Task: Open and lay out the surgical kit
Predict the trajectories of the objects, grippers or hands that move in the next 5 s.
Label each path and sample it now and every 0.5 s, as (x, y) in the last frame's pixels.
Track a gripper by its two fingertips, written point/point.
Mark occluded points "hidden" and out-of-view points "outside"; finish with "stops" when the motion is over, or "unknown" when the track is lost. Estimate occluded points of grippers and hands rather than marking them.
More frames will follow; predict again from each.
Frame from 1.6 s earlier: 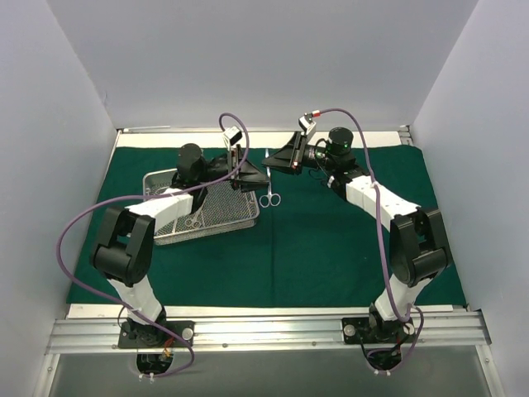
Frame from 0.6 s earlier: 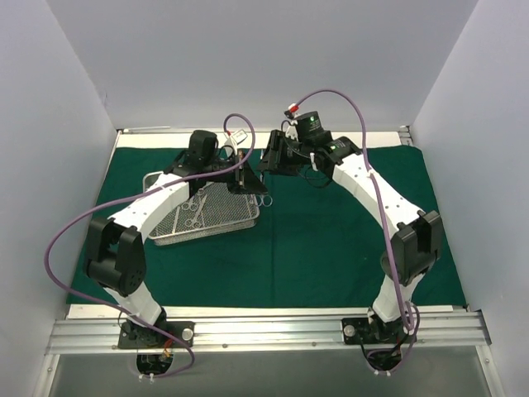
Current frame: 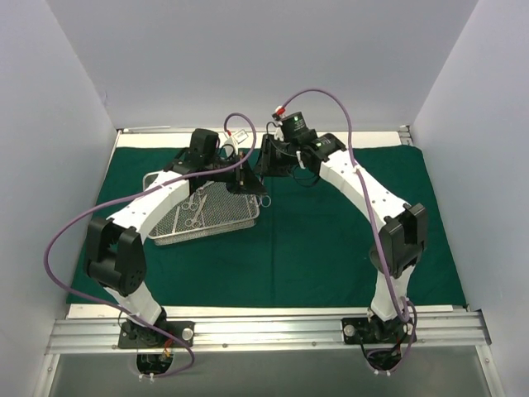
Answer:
long steel scissors: (263, 184) (325, 197) (382, 211) (383, 218) (385, 226) (386, 232) stops
left gripper: (268, 194)/(267, 191) (251, 190)/(252, 187) (235, 190)/(239, 185) (224, 193)/(233, 188) (213, 197)/(227, 191) (200, 197)/(219, 190) (183, 181)/(207, 179) (186, 175)/(209, 178) (199, 185)/(219, 187) (204, 187)/(212, 186) (207, 188)/(210, 187)
right gripper: (255, 174)/(259, 175) (320, 189)/(324, 189) (378, 204)/(382, 204) (376, 206)/(385, 206) (374, 209)/(388, 208) (363, 203)/(382, 203) (327, 180)/(350, 181) (318, 190)/(341, 191) (317, 191)/(339, 192) (318, 190)/(340, 191) (314, 187)/(335, 188)

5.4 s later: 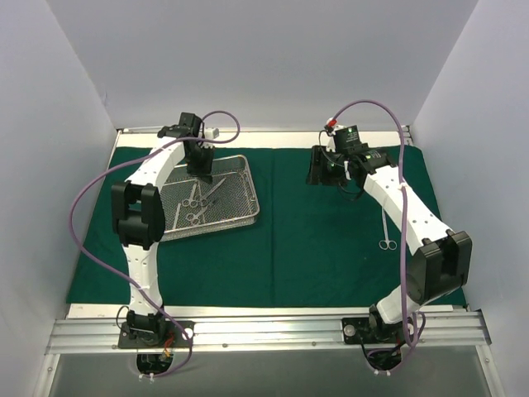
medium steel scissors: (191, 197) (191, 197) (191, 197) (190, 197) (190, 197) (190, 197) (188, 197) (187, 193) (204, 183) (233, 179) (247, 178)
left gripper: (208, 184)/(212, 183) (202, 188)/(213, 188) (205, 196)/(218, 197) (208, 196)/(214, 196) (206, 192)/(210, 191) (191, 193)/(202, 193) (184, 198)/(193, 197) (187, 199)/(191, 198) (205, 194)/(207, 192) (233, 187)/(235, 185) (247, 184)/(248, 182)
right gripper: (308, 184)/(327, 185) (306, 185)/(326, 186) (304, 187)/(325, 189) (304, 188)/(324, 189) (302, 187)/(321, 188) (300, 186)/(319, 188) (300, 187)/(319, 188) (296, 188)/(314, 189) (271, 174)/(287, 177) (247, 164)/(257, 170) (239, 165)/(245, 171)

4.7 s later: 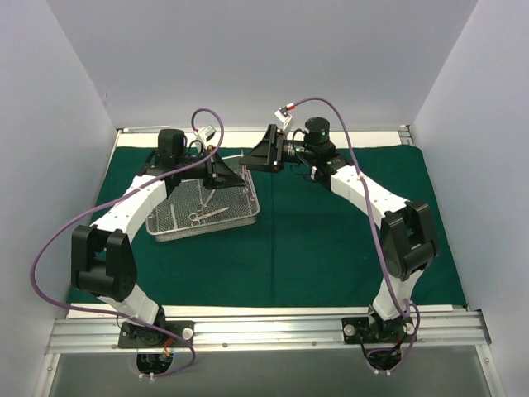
medium steel scissors: (245, 178) (248, 179) (282, 188) (325, 200) (360, 226) (369, 228) stops
left gripper: (245, 184)/(246, 182) (249, 184)/(250, 181) (224, 186)/(230, 181) (192, 189)/(205, 182) (192, 199)/(205, 192) (192, 199)/(205, 191) (193, 195)/(208, 188) (198, 196)/(214, 193) (201, 190)/(217, 190) (203, 188)/(216, 187) (204, 192)/(212, 191)
right gripper: (239, 162)/(246, 169) (240, 168)/(244, 173) (275, 182)/(280, 185) (321, 198)/(325, 199) (355, 224)/(359, 224) (363, 222)/(368, 222) (356, 214)/(370, 214) (350, 197)/(371, 199) (348, 191)/(369, 194) (347, 192)/(367, 196) (332, 187)/(352, 190)

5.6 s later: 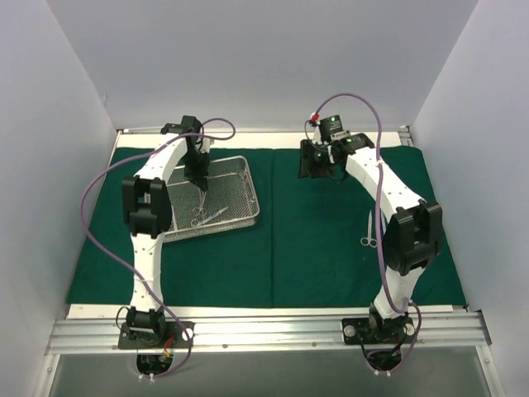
slim steel scissors: (202, 201) (209, 207) (211, 207) (211, 207) (211, 207) (211, 205) (217, 189) (228, 174) (238, 171) (247, 175) (251, 177)
left gripper: (203, 191)/(207, 190) (211, 178)/(214, 176) (218, 182)/(224, 179) (207, 199)/(219, 197) (207, 208)/(215, 205) (209, 206)/(213, 205) (216, 190)/(219, 189) (227, 175)/(229, 173) (238, 172)/(240, 169) (246, 175)/(248, 172) (248, 176)/(250, 173)
right gripper: (299, 177)/(316, 178) (263, 169)/(274, 171) (252, 179)/(262, 182) (264, 181)/(275, 182) (274, 178)/(282, 179) (275, 176)/(283, 178) (265, 172)/(273, 174) (252, 171)/(261, 173) (246, 167)/(257, 170) (245, 162)/(258, 164) (246, 164)/(255, 166)

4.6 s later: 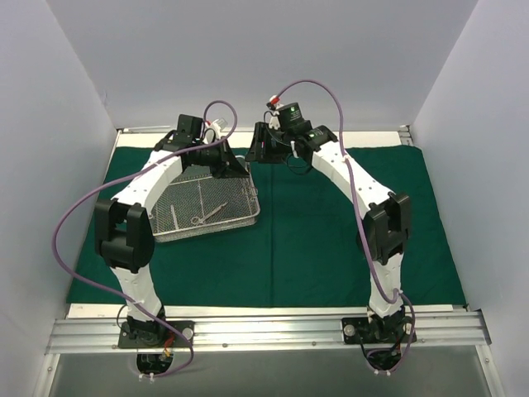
slim steel scissors: (249, 177) (251, 178) (261, 179) (319, 206) (347, 221) (351, 226) stops
left gripper: (248, 176)/(250, 174) (248, 176)/(250, 173) (242, 177)/(247, 171) (223, 181)/(231, 173) (217, 182)/(225, 175) (211, 185)/(220, 178) (200, 191)/(213, 185) (206, 201)/(219, 198) (211, 208)/(223, 207) (210, 202)/(217, 201) (208, 202)/(214, 201)
right gripper: (245, 160)/(258, 163) (246, 165)/(254, 167) (255, 171)/(259, 171) (315, 198)/(319, 198) (343, 214)/(348, 214) (346, 217)/(354, 218) (342, 217)/(356, 218) (338, 199)/(356, 202) (335, 190)/(355, 193) (323, 183)/(342, 185) (306, 177)/(324, 179)

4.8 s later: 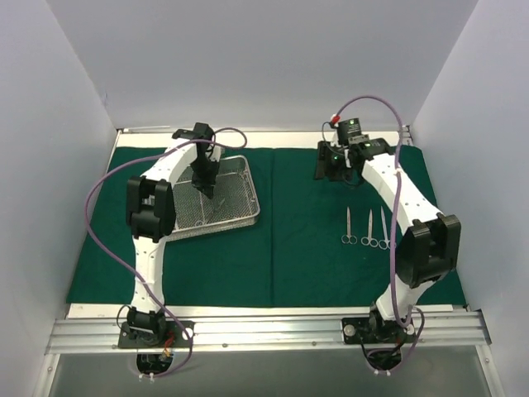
pointed steel scissors: (209, 214) (209, 214) (209, 214) (209, 214) (216, 202) (223, 188) (238, 180) (252, 173) (257, 172) (261, 175) (273, 179)
left gripper: (209, 198)/(212, 198) (205, 208)/(218, 208) (208, 219)/(220, 217) (210, 218)/(214, 218) (216, 205)/(219, 204) (223, 191)/(226, 189) (238, 181)/(240, 179) (252, 174)/(253, 171) (257, 174)/(258, 171) (260, 175)/(261, 172) (234, 170)/(237, 165)
right gripper: (315, 179)/(334, 180) (289, 174)/(305, 175) (289, 179)/(307, 180) (291, 179)/(308, 180) (285, 177)/(301, 179) (278, 175)/(292, 177) (264, 167)/(273, 169) (252, 159)/(257, 162) (251, 159)/(255, 161) (252, 160)/(255, 162) (265, 167)/(268, 168)

